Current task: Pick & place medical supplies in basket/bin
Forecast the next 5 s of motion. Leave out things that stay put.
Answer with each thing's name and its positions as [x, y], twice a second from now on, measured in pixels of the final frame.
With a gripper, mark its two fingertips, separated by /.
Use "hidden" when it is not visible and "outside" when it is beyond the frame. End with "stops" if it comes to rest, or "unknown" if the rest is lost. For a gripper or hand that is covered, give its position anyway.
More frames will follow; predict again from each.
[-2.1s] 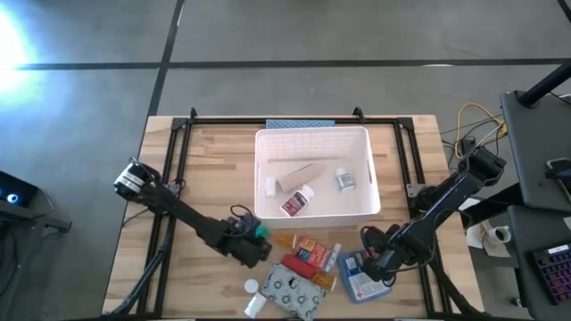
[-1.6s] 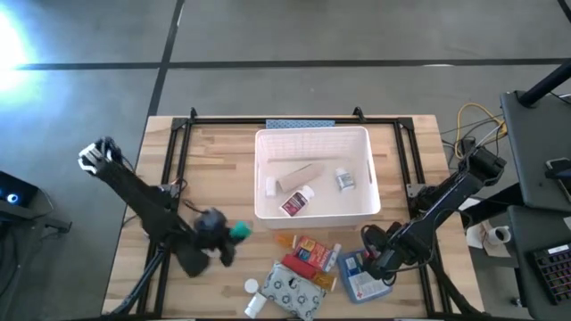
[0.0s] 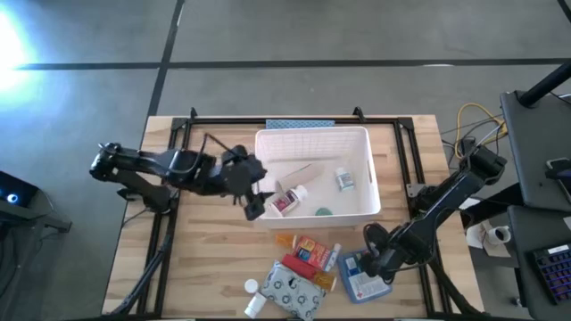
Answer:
green bottle: [324, 213] [325, 210] [325, 210] [313, 209] stops
white plastic basket: [317, 176] [317, 176] [317, 176] [302, 174] stops
white bottle with maroon label: [289, 201] [292, 202] [292, 202] [280, 201] [277, 200] [277, 202] [281, 207] [283, 210] stops
robot's left gripper: [266, 172]/[274, 191] [244, 188]/[252, 205] [225, 189]/[233, 202] [225, 189]/[233, 202] [226, 190]/[234, 203] [227, 190]/[235, 202] [232, 193]/[239, 206] [233, 200]/[240, 213] [234, 203]/[240, 216] stops
robot's right gripper: [368, 262]/[381, 251] [367, 263]/[382, 255] [358, 226]/[375, 223] [334, 224]/[348, 219] [363, 249]/[379, 241] [388, 271]/[406, 265] [387, 274]/[405, 267] [385, 277]/[404, 271] [384, 279]/[403, 273] [384, 279]/[402, 274] [377, 278]/[394, 272]

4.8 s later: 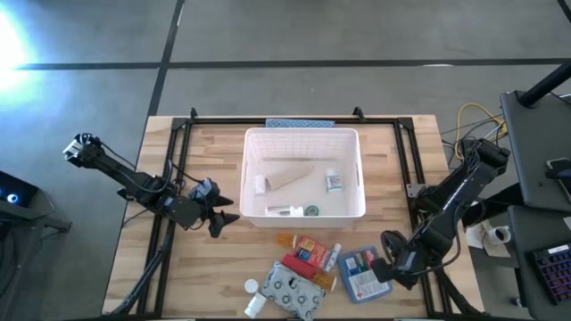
robot's left gripper: [234, 203]/[240, 216] [234, 217]/[239, 231] [238, 237]/[244, 251] [250, 230]/[257, 244] [251, 229]/[257, 244] [241, 247]/[245, 263] [238, 251]/[242, 267] stops
robot's right gripper: [384, 277]/[402, 271] [369, 288]/[385, 281] [355, 291]/[369, 281] [328, 262]/[342, 252] [314, 258]/[326, 246] [329, 280]/[338, 265] [337, 294]/[345, 277] [328, 295]/[332, 275] [332, 288]/[336, 268] [328, 285]/[332, 266] [332, 285]/[334, 273]

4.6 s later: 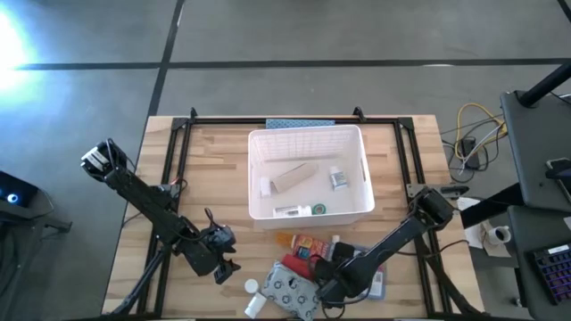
green bottle: [319, 210] [319, 210] [319, 210] [319, 210] [325, 205] [329, 205] [330, 207] [334, 207] [337, 207] stops
orange pill bottle: hidden hidden hidden [300, 166] [306, 180] [312, 188] [314, 189] [317, 190] [320, 190] stops
white plastic basket: [310, 176] [310, 176] [310, 176] [310, 176] [318, 171] [323, 170] [324, 172] [329, 173] [332, 173] stops
white bottle with maroon label: [292, 212] [292, 212] [292, 212] [292, 212] [298, 203] [303, 200] [304, 203] [307, 207] [309, 208] stops
robot's left gripper: [235, 253]/[240, 268] [236, 251]/[241, 266] [236, 251]/[241, 265] [247, 225]/[256, 237] [256, 207]/[265, 218] [262, 205]/[269, 217] [260, 229]/[262, 245] [279, 236]/[279, 254] [282, 232]/[283, 250] [286, 239]/[286, 251] [278, 239]/[278, 248]
robot's right gripper: [330, 282]/[334, 265] [331, 283]/[333, 271] [312, 222]/[319, 213] [302, 175]/[313, 167] [310, 168]/[325, 155] [339, 163]/[356, 150] [344, 165]/[361, 151] stops

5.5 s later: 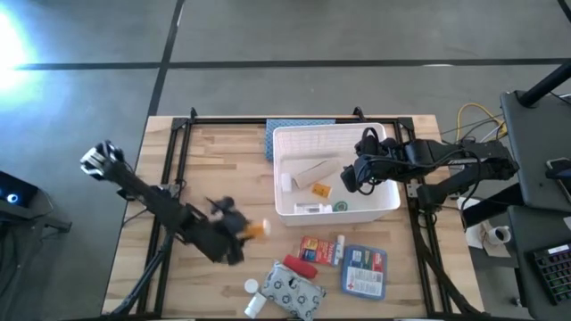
orange pill bottle: [322, 190] [322, 190] [316, 189] [310, 189] stops
orange pill bottle: [256, 230] [287, 184] [318, 173] [336, 181] stops
short white bottle: [252, 286] [252, 286] [252, 286] [252, 286] [252, 286] [252, 286] [252, 286] [252, 286] hidden [258, 183] [286, 168]
robot's left gripper: [253, 225]/[255, 235] [274, 167]/[278, 177] [301, 161]/[308, 176] [253, 209]/[258, 230] [236, 261]/[236, 284] [246, 266]/[243, 288] [253, 274]/[251, 296] [255, 273]/[254, 290] [239, 249]/[239, 259] [257, 175]/[262, 186] [285, 147]/[295, 162]

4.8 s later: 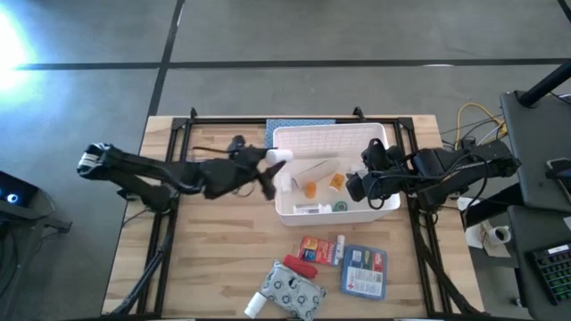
short white bottle: [279, 156] [295, 187] [298, 193] stops
tall white bottle: [255, 305] [255, 305] [255, 305] [255, 305] [255, 305] [255, 305] hidden hidden [258, 220] [295, 165] [325, 177]
robot's left gripper: [277, 151]/[284, 161] [274, 165]/[282, 186] [242, 220]/[250, 239] [238, 251]/[247, 268] [244, 285]/[257, 299] [248, 298]/[262, 312] [246, 295]/[260, 307] [241, 282]/[248, 289] [250, 207]/[258, 214] [299, 155]/[307, 163] [316, 154]/[329, 167]
robot's right gripper: [348, 175]/[365, 162] [350, 178]/[367, 165] [350, 171]/[368, 159] [348, 174]/[366, 163] [350, 180]/[365, 164] [351, 179]/[364, 160] [351, 179]/[364, 160] [349, 173]/[363, 155] [358, 158]/[375, 139] [358, 159]/[375, 141] [360, 169]/[375, 150]

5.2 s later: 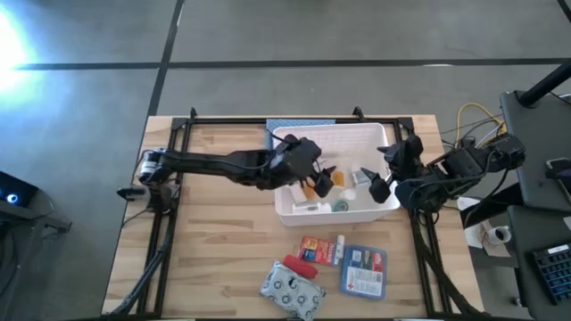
robot's left gripper: [319, 149]/[333, 164] [317, 160]/[330, 178] [309, 191]/[320, 212] [292, 259]/[299, 280] [271, 270]/[280, 288] [264, 266]/[272, 282] [266, 263]/[275, 278] [245, 265]/[256, 279] [237, 265]/[249, 279] [233, 261]/[243, 274] [231, 258]/[241, 272]
robot's right gripper: [362, 168]/[377, 150] [363, 170]/[377, 150] [363, 170]/[377, 150] [362, 179]/[375, 160] [364, 209]/[373, 190] [363, 246]/[365, 225] [356, 260]/[362, 243] [354, 247]/[369, 237] [338, 240]/[353, 236] [332, 242]/[344, 240] [336, 241]/[343, 239]

